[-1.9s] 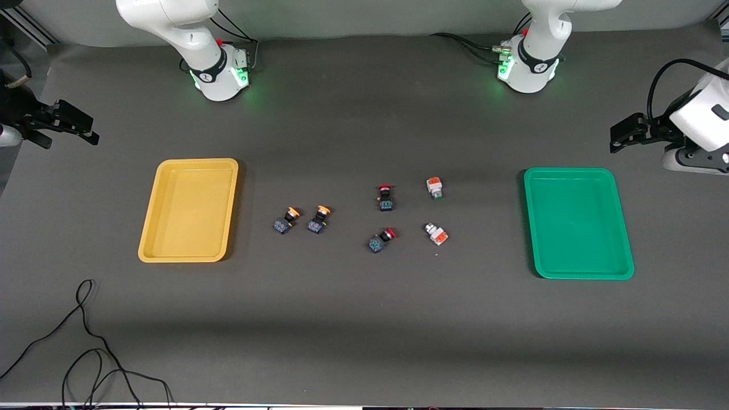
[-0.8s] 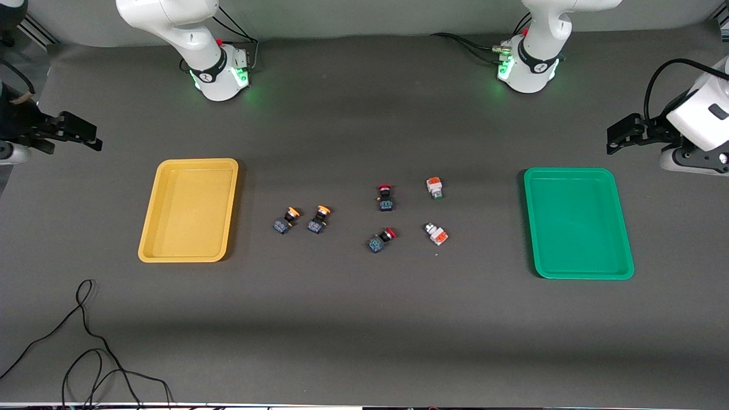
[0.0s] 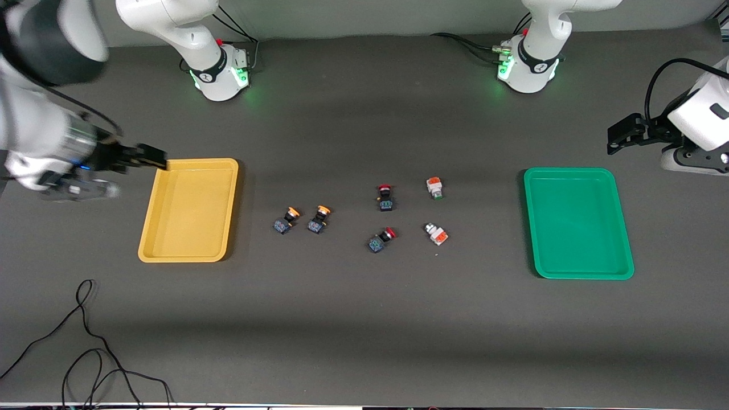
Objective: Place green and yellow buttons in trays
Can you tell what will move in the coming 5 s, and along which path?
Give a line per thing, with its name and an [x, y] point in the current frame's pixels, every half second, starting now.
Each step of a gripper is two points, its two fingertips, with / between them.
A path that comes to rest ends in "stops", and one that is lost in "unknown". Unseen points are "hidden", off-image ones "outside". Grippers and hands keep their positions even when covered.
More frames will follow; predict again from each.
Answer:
black button with yellow cap: [286, 220] [286, 220] [286, 220] [286, 220] [286, 220] [265, 215] [202, 203] [171, 199] [185, 205] stops
white button with green cap: [434, 187] [434, 187] [434, 187] [434, 187] [434, 187] hidden hidden hidden hidden [586, 221] [557, 230]
robot's left gripper: [611, 150]/[662, 155] [596, 150]/[645, 155] [490, 157]/[532, 156] [431, 145]/[469, 143] [424, 165]/[456, 161] [417, 186]/[446, 181] [422, 187]/[442, 184] [428, 192]/[441, 189] [488, 201]/[503, 198] [577, 218]/[592, 218] [552, 228]/[566, 228]
robot's right gripper: [130, 170]/[168, 167] [196, 197]/[230, 198] [244, 204]/[275, 208] [262, 218]/[290, 225] [269, 224]/[292, 231] [269, 225]/[281, 229] [180, 209]/[193, 211] [165, 207]/[177, 208] [168, 210]/[189, 211] [163, 204]/[191, 206] [152, 190]/[185, 192]

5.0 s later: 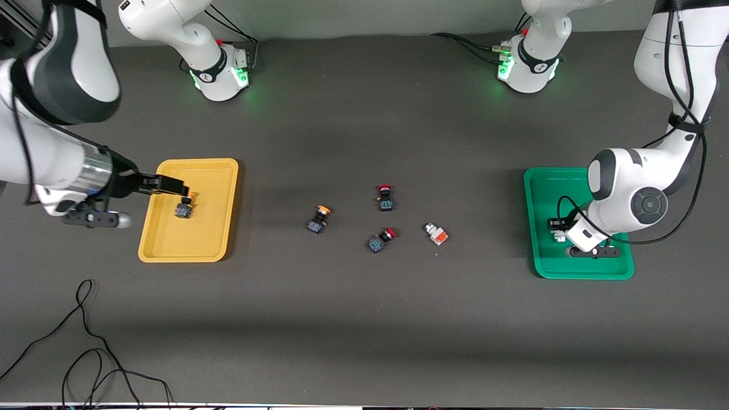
black button with yellow cap: [319, 220] [319, 220] [319, 220] [319, 220] [319, 220] [319, 220] [317, 220] [268, 215] [224, 210] [192, 207] [184, 209]
white button with green cap: [436, 233] [436, 233] [436, 233] [436, 233] [436, 233] hidden hidden [442, 238] [495, 231] [571, 222] [602, 219]
robot's left gripper: [552, 228]/[566, 227] [575, 227]/[610, 226] [543, 227]/[582, 223] [460, 225]/[494, 211] [437, 232]/[464, 212] [428, 247]/[453, 230] [429, 244]/[447, 232] [436, 244]/[447, 237] [476, 219]/[492, 214] [586, 211]/[602, 210] [597, 223]/[612, 224]
robot's right gripper: [154, 190]/[187, 192] [127, 186]/[161, 188] [207, 181]/[240, 181] [274, 177]/[306, 178] [287, 202]/[314, 208] [305, 210]/[330, 219] [313, 217]/[327, 222] [276, 211]/[287, 213] [183, 200]/[195, 201] [152, 184]/[164, 185] [186, 206]/[196, 207]

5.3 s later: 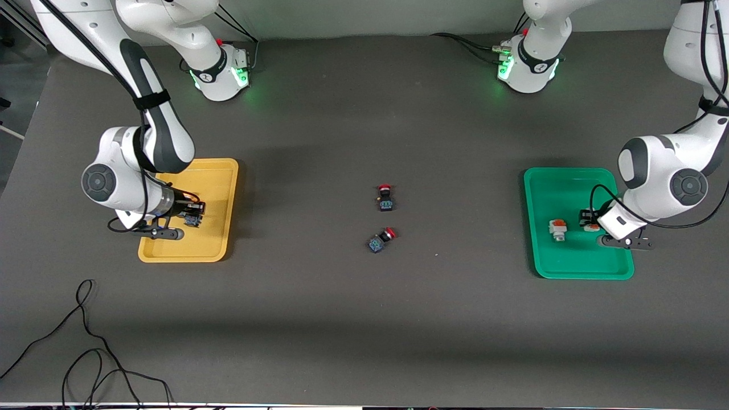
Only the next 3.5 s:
robot's left gripper: [584, 224]/[597, 225] [595, 220]/[628, 223] [650, 187]/[694, 190] [634, 153]/[680, 160] [599, 146]/[647, 151] [607, 145]/[656, 149] stops
robot's right gripper: [192, 210]/[202, 211] [193, 209]/[206, 211] [171, 203]/[201, 205] [132, 186]/[167, 186] [102, 161]/[142, 160] [107, 158]/[146, 158] [96, 159]/[136, 159] [55, 165]/[95, 169]

